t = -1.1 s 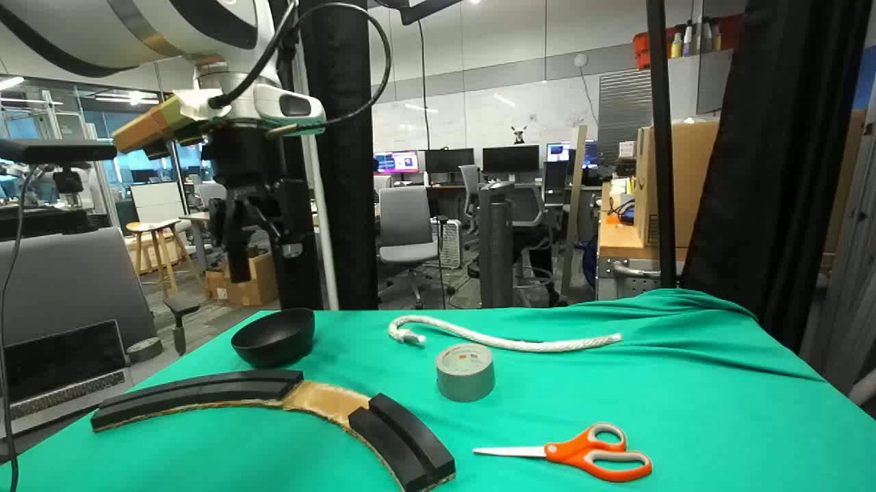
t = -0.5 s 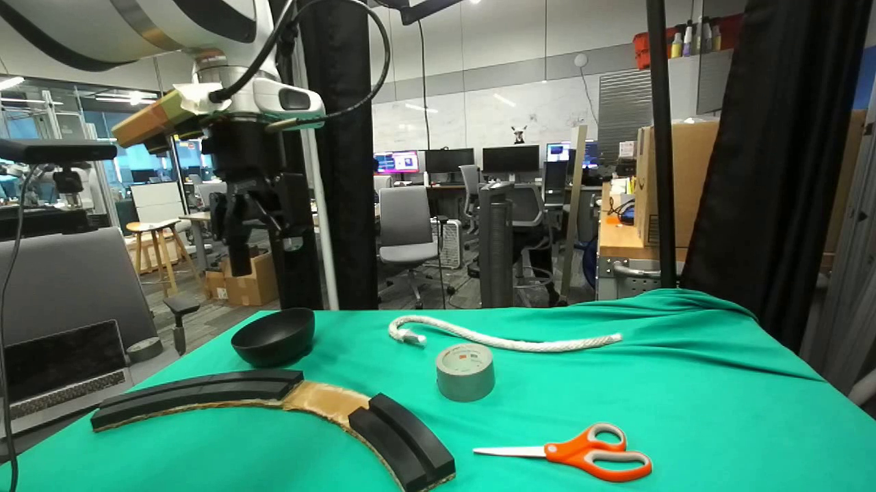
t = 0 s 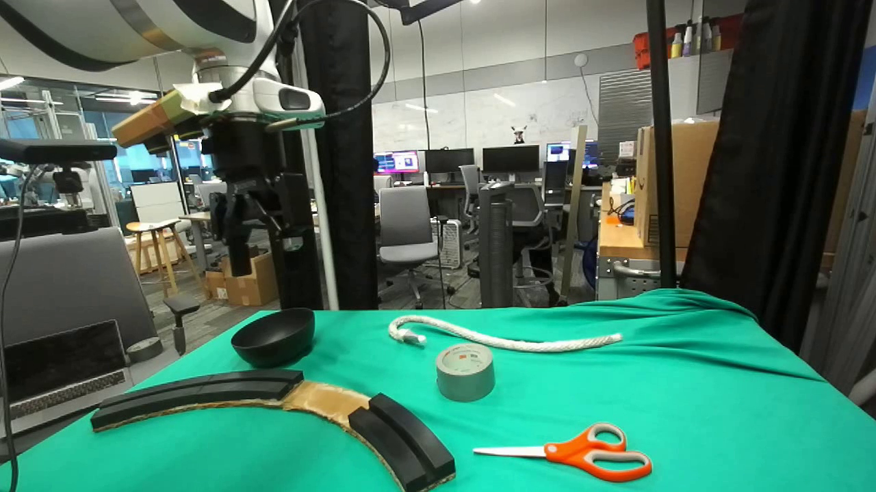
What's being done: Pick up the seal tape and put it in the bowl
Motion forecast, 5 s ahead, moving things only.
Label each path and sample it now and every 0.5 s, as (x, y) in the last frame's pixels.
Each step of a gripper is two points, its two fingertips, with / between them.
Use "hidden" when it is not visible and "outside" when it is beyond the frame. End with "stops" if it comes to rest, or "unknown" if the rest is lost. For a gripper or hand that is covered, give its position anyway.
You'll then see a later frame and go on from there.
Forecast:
gripper: (293, 271)/(247, 274) (293, 271)/(247, 274) (294, 276)/(248, 279) (321, 254)/(277, 250) (387, 250)/(347, 239) (471, 310)/(426, 297) (474, 354)/(430, 338) (475, 348)/(434, 333) (487, 365)/(448, 345) (493, 363)/(457, 340) (490, 374)/(454, 351)

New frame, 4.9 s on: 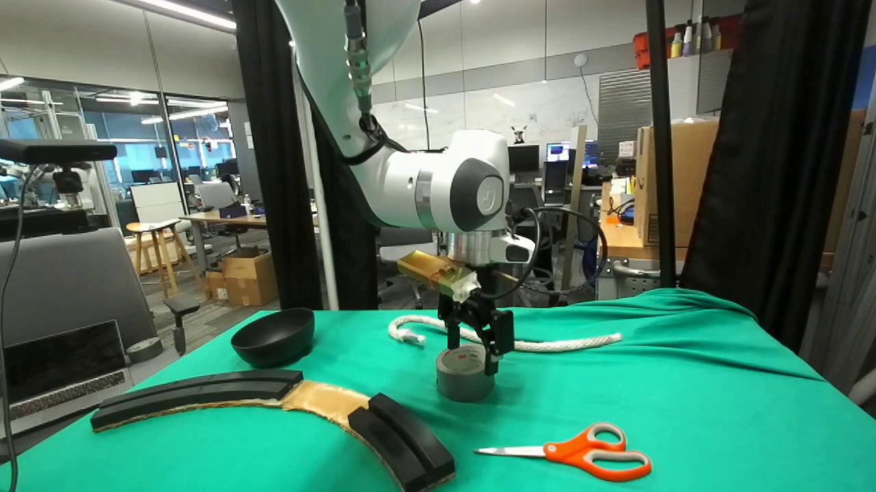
gray duct tape roll: (465, 372) (465, 372) (462, 372) (457, 368) (453, 345) (411, 292) (329, 272) (280, 275) (271, 284) (268, 293) (266, 299)
gripper: (490, 372)/(455, 349) (489, 384)/(452, 361) (482, 396)/(458, 380) (477, 390)/(471, 386) (476, 367)/(470, 363) (439, 304)/(433, 302) (352, 275)/(345, 274) (304, 280)/(298, 280) (294, 287)/(288, 287) (291, 298)/(286, 298) (284, 306)/(279, 305)

